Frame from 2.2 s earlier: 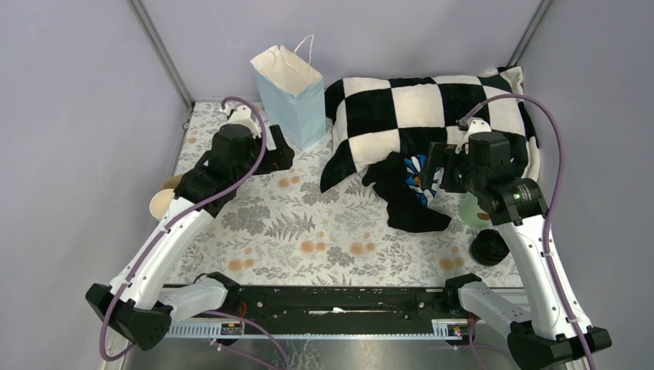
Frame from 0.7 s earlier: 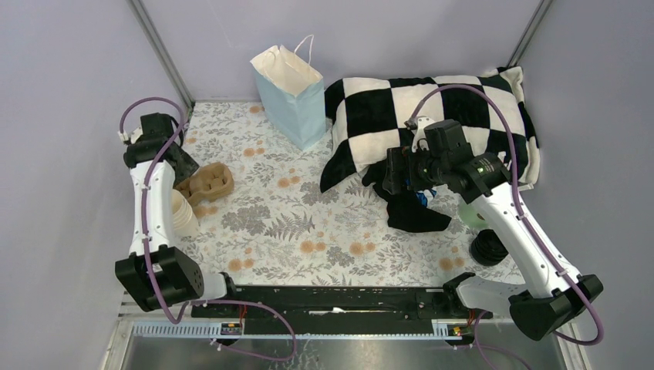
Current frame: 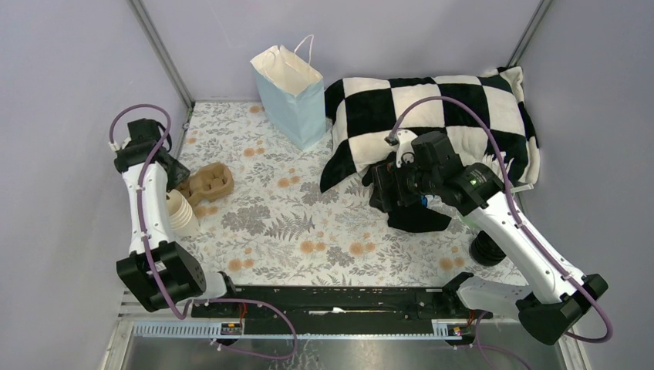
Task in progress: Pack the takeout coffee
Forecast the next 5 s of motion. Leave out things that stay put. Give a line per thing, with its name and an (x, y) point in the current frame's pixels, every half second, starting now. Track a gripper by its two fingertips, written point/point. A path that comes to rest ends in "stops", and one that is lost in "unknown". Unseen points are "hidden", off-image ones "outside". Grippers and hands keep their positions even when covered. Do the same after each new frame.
white paper cup: (169, 205) (169, 205) (169, 205) (169, 205) (161, 197) (159, 171) (276, 205) (361, 227) (431, 246) hidden hidden
robot's left gripper: (169, 196)/(181, 183) (172, 196)/(179, 189) (176, 196)/(179, 193) (174, 194)/(174, 194) (154, 182)/(154, 182) (155, 153)/(155, 153) (299, 191)/(299, 191) (357, 246)/(357, 246) (411, 245)/(411, 245) (426, 261)/(427, 263) (423, 257)/(423, 258)
robot's right gripper: (371, 202)/(397, 190) (370, 207)/(395, 194) (369, 207)/(394, 193) (367, 209)/(391, 194) (365, 213)/(389, 197) (367, 211)/(391, 195) (383, 190)/(413, 177) (420, 163)/(458, 161) (460, 149)/(498, 154) (458, 150)/(496, 154) (453, 154)/(491, 157)

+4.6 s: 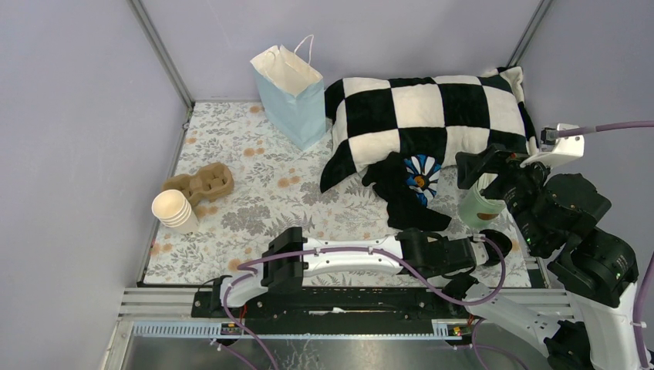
brown cardboard cup carrier: (199, 184) (199, 184) (199, 184) (199, 184) (199, 184) (199, 184) (199, 184) (199, 184) (199, 184) (206, 174) (233, 168)
brown cardboard cup carrier: (199, 187) (199, 187) (199, 187) (199, 187) (199, 187) (199, 187) (199, 187) (199, 187) (199, 187) (207, 177) (234, 171)
robot's left gripper: (426, 260)/(426, 262) (421, 257)/(422, 258) (414, 251)/(418, 263) (381, 198)/(403, 222) (234, 157)/(264, 148) (216, 181)/(232, 171) (220, 177)/(230, 172) (223, 173)/(227, 170) (222, 169)/(225, 167) (214, 160)/(216, 159) (215, 137)/(215, 137)
robot's right gripper: (457, 151)/(495, 155) (453, 154)/(491, 157) (450, 155)/(488, 157) (445, 151)/(482, 153) (428, 159)/(465, 158) (410, 161)/(446, 156) (410, 160)/(446, 155) (408, 160)/(444, 155) (407, 161)/(443, 156) (405, 160)/(440, 154) (397, 163)/(431, 156)

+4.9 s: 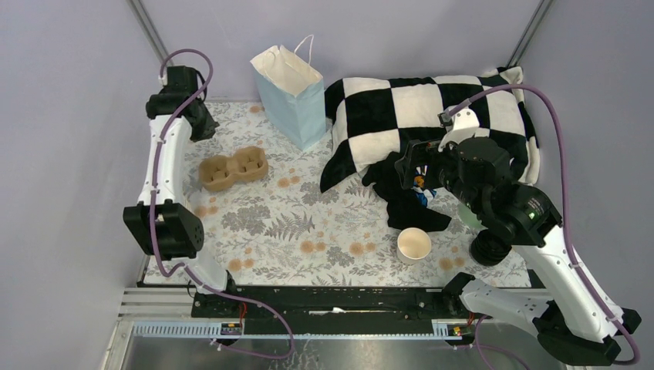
brown cardboard cup carrier: (233, 168) (235, 169) (237, 169) (237, 169) (234, 169) (219, 174) (212, 179) (214, 182) stops
brown cardboard cup carrier: (234, 171) (236, 172) (238, 172) (238, 172) (235, 173) (220, 177) (213, 182) (215, 185) stops
robot's left gripper: (210, 136)/(210, 136) (242, 156)/(255, 152) (259, 159)/(271, 156) (263, 156)/(269, 155) (262, 157)/(266, 156) (241, 157)/(245, 156) (237, 163)/(241, 162) (234, 165)/(237, 164) (208, 162)/(229, 155) (202, 185)/(222, 178) (205, 187)/(221, 181)

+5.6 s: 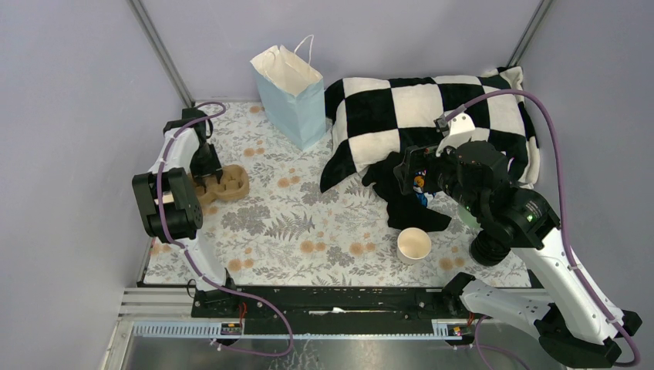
brown cardboard cup carrier: (215, 184) (214, 184) (213, 185) (213, 185) (212, 185) (210, 184) (217, 177) (221, 178) (226, 182) stops
brown cardboard cup carrier: (215, 187) (214, 188) (213, 188) (213, 188) (212, 188) (211, 187) (217, 180) (221, 181) (226, 185) stops
robot's left gripper: (207, 186)/(217, 182) (204, 177)/(208, 176) (198, 185)/(216, 178) (200, 188)/(217, 182) (204, 186)/(213, 182) (201, 183)/(211, 180) (207, 177)/(217, 174) (208, 185)/(218, 181) (217, 179)/(234, 173) (244, 174)/(260, 168) (253, 177)/(261, 174)

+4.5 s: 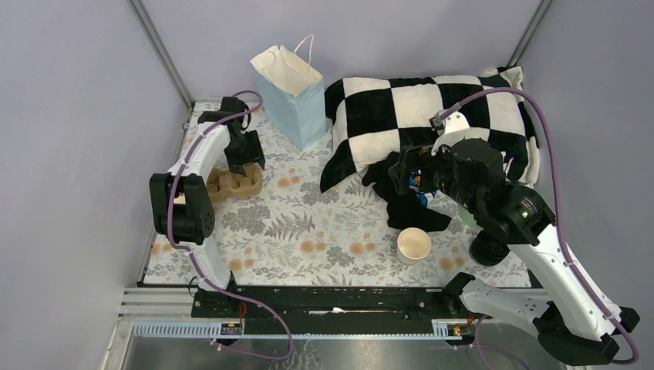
brown cardboard cup carrier: (228, 182) (228, 183) (228, 183) (228, 183) (228, 183) (224, 182) (222, 183) (225, 183) (225, 174) (225, 164) (225, 148)
robot's left gripper: (246, 174)/(262, 168) (253, 177)/(261, 174) (253, 173)/(258, 171) (253, 173)/(258, 172) (254, 174)/(258, 173) (252, 170)/(255, 169) (243, 170)/(245, 169) (254, 170)/(256, 169) (246, 168)/(249, 167) (239, 162)/(240, 162) (222, 133)/(222, 133)

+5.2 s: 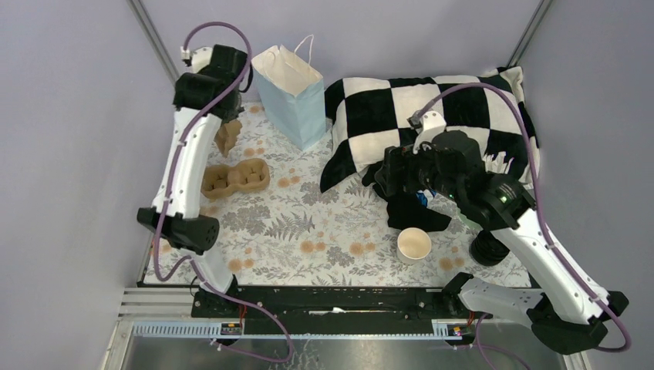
brown cardboard cup carrier: (226, 133) (296, 129) (327, 143) (328, 144) (327, 144) (329, 141) (349, 139) (385, 140) (386, 142) (368, 146) (353, 158)
brown cardboard cup carrier: (235, 178) (235, 178) (235, 178) (235, 178) (235, 178) (235, 178) (235, 178) (235, 178) (209, 180) (197, 178) (197, 178)
robot's left gripper: (221, 117)/(221, 117) (272, 119)/(272, 119) (296, 138)/(296, 138) (298, 137)/(298, 137) (299, 137)/(299, 137) (299, 137)/(299, 137) (271, 135)/(287, 111) (280, 179)/(303, 168) (249, 191)/(271, 180) (300, 147)/(313, 135) (326, 138)/(330, 132)
robot's right gripper: (376, 175)/(407, 164) (354, 170)/(381, 161) (328, 187)/(347, 164) (336, 185)/(346, 165) (328, 168)/(336, 148) (332, 151)/(334, 147) (351, 151)/(354, 147) (386, 138)/(390, 135) (387, 140)/(391, 138) (367, 142)/(370, 140) (351, 154)/(353, 153)

